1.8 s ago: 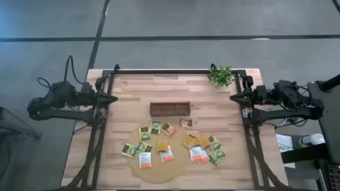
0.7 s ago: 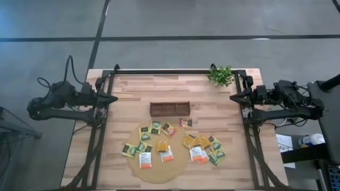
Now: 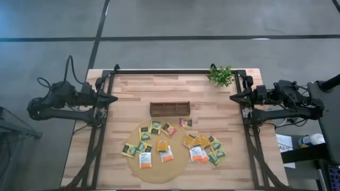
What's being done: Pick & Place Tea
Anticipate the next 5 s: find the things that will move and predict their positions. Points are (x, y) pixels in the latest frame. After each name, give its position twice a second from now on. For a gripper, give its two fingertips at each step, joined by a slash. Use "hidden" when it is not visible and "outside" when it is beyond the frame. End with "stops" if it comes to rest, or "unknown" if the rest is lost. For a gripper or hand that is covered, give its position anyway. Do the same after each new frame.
white and orange tea packet: (196, 153) (196, 153) (196, 153) (196, 153) (196, 153) (196, 153) (196, 153) (196, 153) (196, 153) (194, 153) (197, 146)
white and orange tea packet: (202, 157) (202, 157) (202, 157) (202, 157) (202, 157) (202, 157) (202, 157) (202, 157) (202, 157) (201, 157) (202, 147)
robot's left gripper: (125, 101)/(125, 101) (125, 101)/(125, 101) (125, 101)/(125, 101) (125, 101)/(125, 101) (125, 99)/(125, 99) (122, 91)/(122, 91) (120, 84)/(120, 84) (140, 88)/(140, 90) (150, 99)/(151, 102) (151, 102)/(153, 105) (151, 102)/(153, 105)
robot's right gripper: (228, 99)/(228, 98) (228, 99)/(228, 98) (229, 98)/(229, 98) (207, 111)/(207, 111) (208, 128)/(208, 128) (212, 133)/(213, 132) (207, 135)/(212, 132) (206, 138)/(210, 135) (202, 144)/(206, 140) (202, 141)/(203, 140) (205, 132)/(205, 132)

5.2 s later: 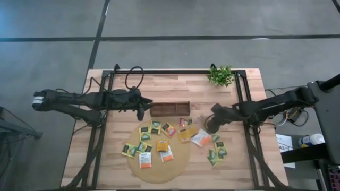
yellow and red tea packet: (207, 131) (211, 130) (210, 132) (209, 133) (209, 133) (208, 133) (206, 132) (202, 131) (198, 128) (198, 126) (198, 125)
white and orange tea packet: (204, 137) (205, 135) (206, 133) (207, 131) (207, 131) (207, 131) (206, 131) hidden hidden hidden hidden
robot's left gripper: (153, 101)/(154, 105) (160, 104)/(161, 107) (161, 105)/(162, 107) (161, 104)/(162, 106) (161, 103)/(162, 106) (161, 103)/(162, 106) (161, 103)/(162, 106) (161, 104)/(162, 106) (171, 110)/(172, 112) (188, 122)/(189, 124) (191, 127)/(193, 129)
robot's right gripper: (210, 122)/(210, 122) (214, 123)/(214, 123) (213, 131)/(214, 130) (206, 130)/(206, 130) (217, 135)/(218, 133) (214, 136)/(217, 131) (213, 136)/(215, 134) (207, 139)/(209, 136) (203, 136)/(205, 134) (201, 133)/(203, 131) (199, 133)/(201, 131)

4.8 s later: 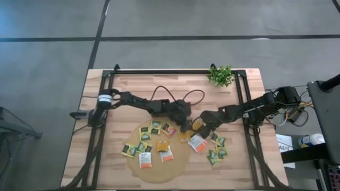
yellow and red tea packet: (198, 125) (198, 125) (198, 124) (198, 125) (197, 124) (197, 123) (197, 121) (197, 121) (198, 114) stops
wooden compartment box: (170, 109) (164, 105) stops
red tea packet: (186, 123) (186, 122) hidden hidden hidden hidden hidden hidden (186, 116) (186, 116) hidden
robot's left gripper: (190, 127)/(192, 130) (184, 121)/(185, 125) (189, 123)/(190, 127) (192, 126)/(192, 131) (191, 123)/(191, 128) (190, 122)/(189, 127) (192, 123)/(192, 125) (192, 123)/(192, 123) (186, 114)/(186, 114) (183, 107)/(183, 107) (191, 107)/(192, 111)
robot's right gripper: (200, 133)/(203, 131) (198, 132)/(201, 130) (198, 132)/(200, 130) (197, 122)/(200, 120) (197, 126)/(199, 124) (197, 126)/(199, 125) (197, 128)/(198, 127) (196, 128)/(197, 127) (200, 119)/(201, 117) (202, 116)/(203, 114) (205, 116)/(208, 114)

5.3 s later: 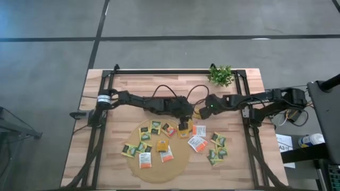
yellow and red tea packet: (198, 113) (198, 115) (197, 117) (196, 120) (196, 120) (195, 120) (196, 113) (199, 93) (194, 85) (185, 98) (185, 97)
robot's left gripper: (191, 113)/(192, 118) (193, 116)/(194, 120) (191, 116)/(192, 120) (193, 118)/(193, 122) (193, 120)/(193, 124) (192, 120)/(193, 124) (190, 110)/(192, 114) (185, 88)/(188, 91) (177, 75)/(178, 77) (177, 79)/(178, 80) (179, 90)/(180, 89)
robot's right gripper: (203, 112)/(208, 110) (200, 111)/(204, 110) (200, 118)/(203, 117) (200, 118)/(202, 117) (199, 122)/(202, 121) (197, 121)/(198, 120) (200, 114)/(200, 114) (202, 94)/(202, 94) (198, 86)/(198, 86) (188, 99)/(188, 99) (188, 98)/(188, 98)

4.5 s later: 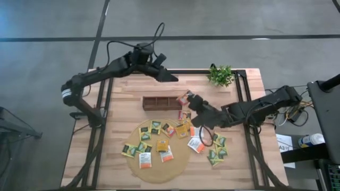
yellow and red tea packet: (185, 98) (185, 97) (185, 97) (185, 96) (185, 96) (183, 95) (180, 93) (179, 96) (171, 99) (169, 101) (167, 102)
robot's left gripper: (177, 79)/(178, 80) (179, 90)/(180, 89) (182, 91)/(183, 90) (185, 95)/(185, 94) (185, 95)/(185, 95) (185, 93)/(185, 93) (179, 90)/(179, 90) (177, 95)/(177, 95) (169, 99)/(169, 100) (168, 101)/(168, 102) (166, 101)/(166, 101)
robot's right gripper: (188, 99)/(188, 99) (188, 98)/(188, 98) (188, 98)/(188, 98) (188, 97)/(188, 97) (188, 97)/(188, 97) (188, 100)/(187, 98) (197, 98)/(201, 91) (189, 99)/(191, 94) (180, 101)/(181, 96) (171, 99)/(172, 94) (171, 101)/(172, 97)

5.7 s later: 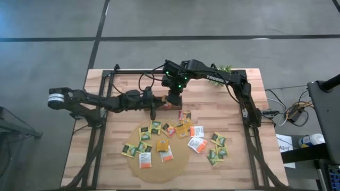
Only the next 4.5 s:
robot's left gripper: (166, 102)/(166, 102) (160, 99)/(162, 103) (143, 98)/(146, 101) (138, 100)/(141, 102) (140, 99)/(144, 101) (145, 100)/(148, 102) (148, 99)/(152, 101) stops
robot's right gripper: (169, 99)/(169, 99) (169, 96)/(169, 96) (167, 98)/(167, 98) (165, 97)/(165, 97) (166, 98)/(166, 98) (166, 95)/(166, 95) (167, 95)/(167, 95) (169, 94)/(169, 94) (168, 96)/(168, 94) (167, 94)/(167, 89)

